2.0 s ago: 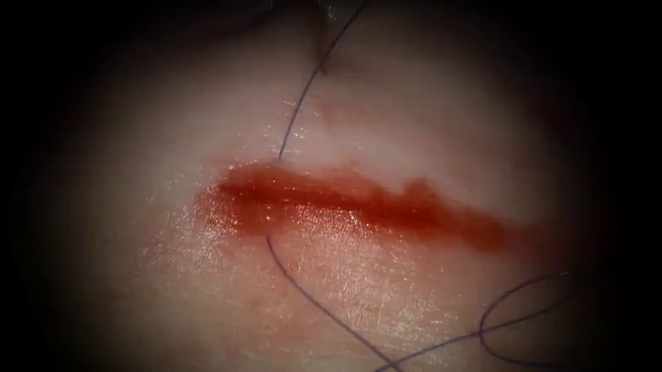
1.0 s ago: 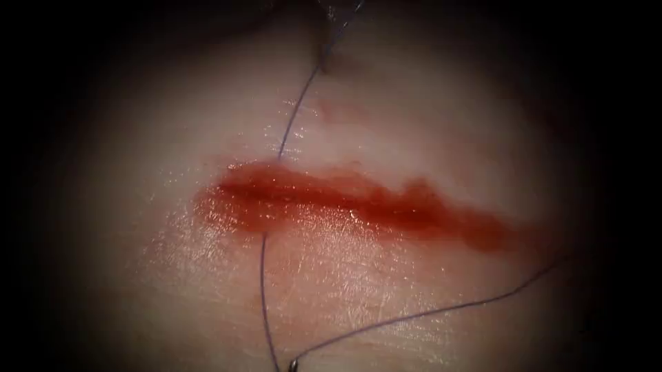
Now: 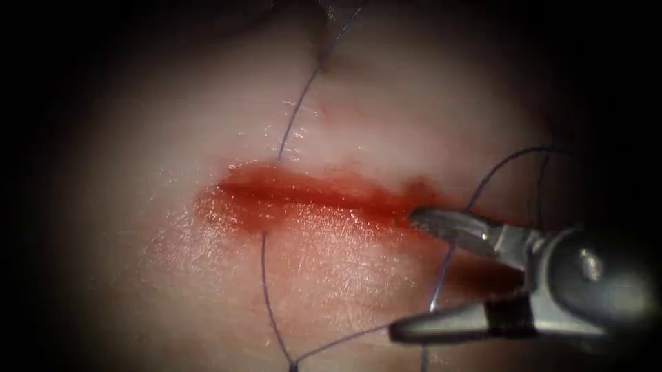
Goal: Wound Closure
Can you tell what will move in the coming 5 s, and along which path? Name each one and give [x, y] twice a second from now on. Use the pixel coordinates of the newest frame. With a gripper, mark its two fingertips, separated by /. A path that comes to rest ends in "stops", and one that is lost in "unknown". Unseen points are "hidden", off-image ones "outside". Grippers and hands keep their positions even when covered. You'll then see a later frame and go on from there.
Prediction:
blue suture thread: [403, 248] [384, 250] [371, 258] [388, 238] [388, 238] [384, 252] [375, 276] [356, 275] [314, 265] [272, 255] [281, 256]
right gripper: [411, 217]/[390, 333] [370, 175]/[358, 279] [377, 169]/[380, 255] [505, 115]/[551, 218] [397, 55]/[453, 157] [250, 156]/[269, 236] [238, 274]/[276, 343] [229, 278]/[260, 331] [226, 321]/[245, 350] [223, 363]/[229, 368] outside

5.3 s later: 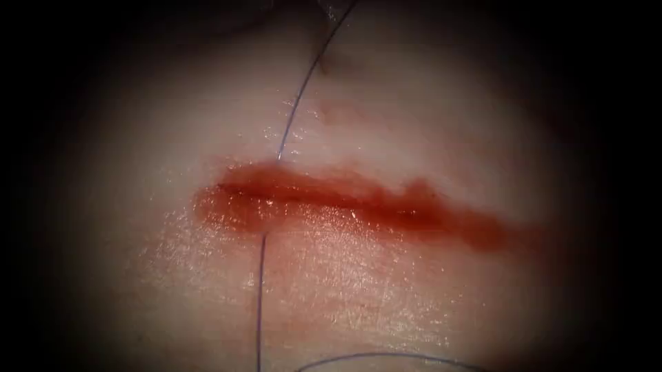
blue suture thread: [295, 258] [321, 274] [305, 263] [277, 263] [249, 263] [244, 250] [253, 227] [248, 230] [243, 231] [242, 230] [238, 232]
curved metal needle: hidden [275, 369] [98, 271] [94, 246] [90, 222] [88, 212] [89, 213] [90, 214] [90, 216] stops
left gripper: outside outside [107, 309]/[99, 338] [113, 272]/[109, 302] [119, 236]/[118, 266] [123, 222]/[123, 253] [124, 223]/[124, 253] [125, 224]/[125, 255] [126, 226]/[126, 257] stops
right gripper: outside [258, 234]/[275, 328] [358, 159]/[363, 258] [304, 216]/[316, 298] [249, 274]/[268, 338] outside outside outside [267, 249]/[283, 329] [279, 226]/[287, 290] [254, 292]/[258, 317]

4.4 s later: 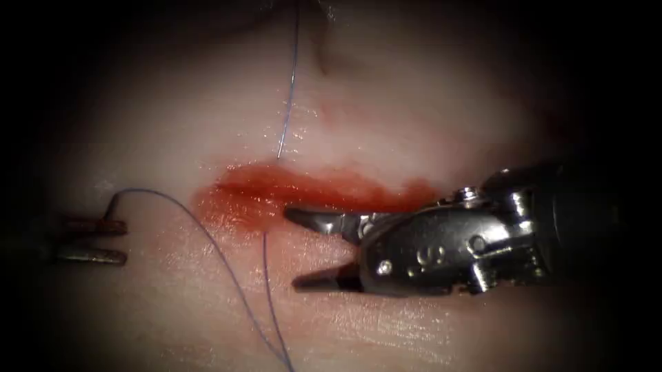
blue suture thread: [243, 229] [239, 231] [230, 232] [221, 232] [212, 235] [199, 240] [209, 213] [206, 198] [249, 210] [343, 215] [346, 209]
right gripper: [284, 213]/[293, 284] [259, 279]/[264, 311] [244, 318]/[246, 328] outside outside [263, 258]/[275, 323] [241, 288]/[247, 319] [229, 306]/[231, 316] outside outside [378, 153]/[364, 242]

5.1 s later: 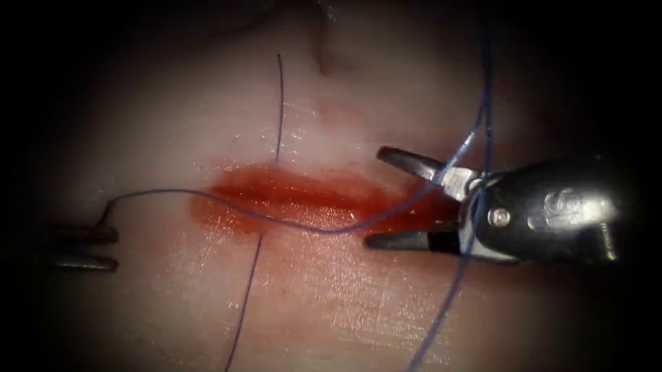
blue suture thread: [346, 209] [339, 205] [340, 209] [341, 214] [349, 229] [362, 240] [346, 227] [341, 191] [310, 202] stops
curved metal needle: [85, 226] [85, 227] [85, 227] [85, 227] [81, 215] [81, 195] [251, 215] [392, 81] [471, 103] [469, 119] [467, 135]
left gripper: [118, 235]/[117, 265] [118, 237]/[117, 266] [118, 237]/[117, 266] [118, 237]/[117, 267] [114, 225]/[113, 256] [115, 205]/[114, 239] [319, 248]/[320, 287] [438, 102]/[442, 133] [471, 90]/[484, 153] [428, 132]/[437, 230] [385, 175]/[390, 306]
right gripper: [378, 153]/[364, 242] [316, 109]/[282, 163] [289, 86]/[271, 119] [263, 63]/[259, 74] [316, 53]/[299, 83] [408, 56]/[382, 112] outside outside outside outside outside

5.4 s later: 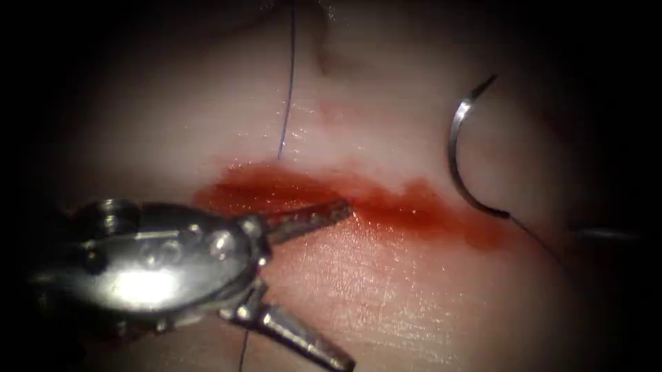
blue suture thread: [310, 207] [291, 198] [275, 191] [276, 191] [275, 191] [276, 191] [272, 193] [297, 209] [322, 208] [324, 198] [321, 191]
left gripper: [351, 209]/[353, 368] [256, 264]/[243, 370] [196, 308]/[171, 371] [260, 305]/[239, 371] [282, 296]/[258, 366] [306, 333]/[284, 371] outside [299, 270]/[297, 285] [297, 195]/[296, 210] [293, 174]/[292, 188] [282, 162]/[281, 177]
right gripper: [592, 150]/[570, 230] [497, 141]/[476, 222] [422, 135]/[402, 218] [422, 141]/[402, 225] [421, 145]/[402, 230] [417, 151]/[399, 236] [415, 157]/[397, 241] [419, 156]/[399, 247] [457, 160]/[434, 259] [483, 214]/[458, 305] [486, 296]/[462, 371]

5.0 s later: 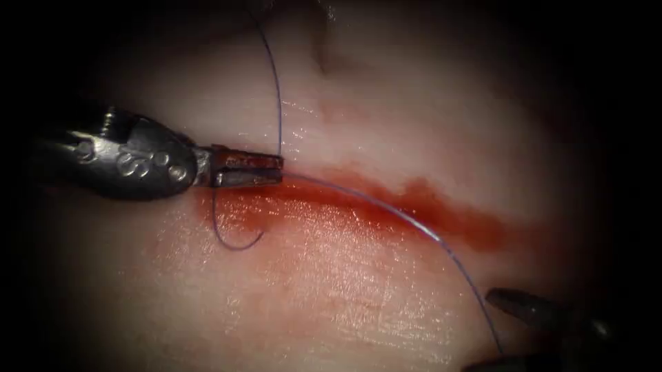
blue suture thread: [321, 191] [322, 193] [318, 205] [299, 214] [276, 217] [269, 217] [265, 217] [269, 212] [281, 212] [277, 205] [274, 202]
left gripper: [282, 162]/[281, 177] [282, 164]/[282, 178] [275, 190]/[274, 205] [267, 231]/[264, 248] [263, 267]/[260, 283] [257, 276]/[251, 292] [252, 282]/[247, 299] [250, 220]/[221, 350] [237, 190]/[215, 355] [327, 234]/[317, 366] [382, 260]/[378, 371]
right gripper: [486, 296]/[462, 371] [474, 268]/[450, 353] [460, 157]/[442, 251] [368, 138]/[361, 224] [237, 200]/[244, 275] [203, 209]/[215, 287] [174, 258]/[180, 285] [191, 251]/[191, 259] [207, 226]/[207, 237] [202, 209]/[202, 220] [200, 199]/[199, 210]

